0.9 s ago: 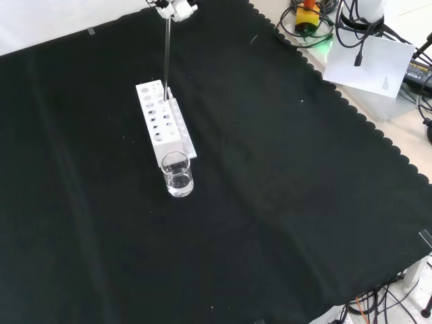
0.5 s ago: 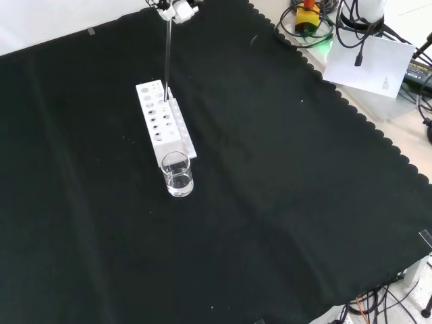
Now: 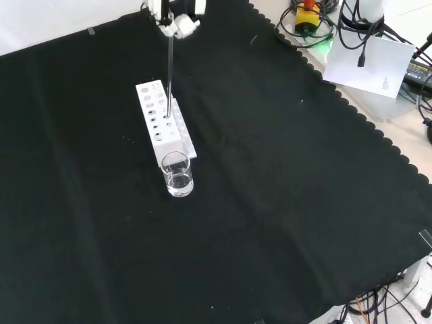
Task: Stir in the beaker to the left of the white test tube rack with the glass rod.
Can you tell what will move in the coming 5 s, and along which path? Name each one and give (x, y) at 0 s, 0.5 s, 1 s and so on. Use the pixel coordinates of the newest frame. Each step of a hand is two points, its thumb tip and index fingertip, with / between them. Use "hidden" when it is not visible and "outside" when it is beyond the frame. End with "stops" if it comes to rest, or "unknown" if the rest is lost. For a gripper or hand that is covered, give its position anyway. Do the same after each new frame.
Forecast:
glass rod: (170, 65) (173, 89) (177, 113) (171, 124) (172, 131) (175, 137) (177, 141) (175, 140) (169, 134) (167, 134) (166, 136)
white five-fingered robot hand: (172, 32)/(166, 30) (174, 57)/(168, 54) (176, 83)/(171, 78) (170, 95)/(165, 90) (171, 108)/(166, 103) (172, 116)/(168, 111) (176, 121)/(171, 118) (173, 121)/(168, 118) (167, 116)/(162, 113) (165, 117)/(160, 114) (165, 119)/(159, 116)

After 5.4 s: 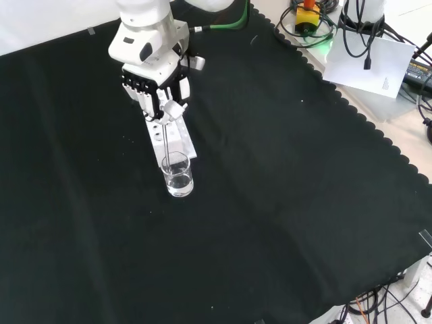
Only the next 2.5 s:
glass rod: (165, 138) (166, 138) (167, 139) (168, 140) (175, 138) (179, 139)
white five-fingered robot hand: (164, 121)/(159, 118) (165, 122)/(160, 119) (166, 123)/(160, 120) (167, 124)/(161, 121) (172, 115)/(168, 112) (177, 116)/(173, 112)

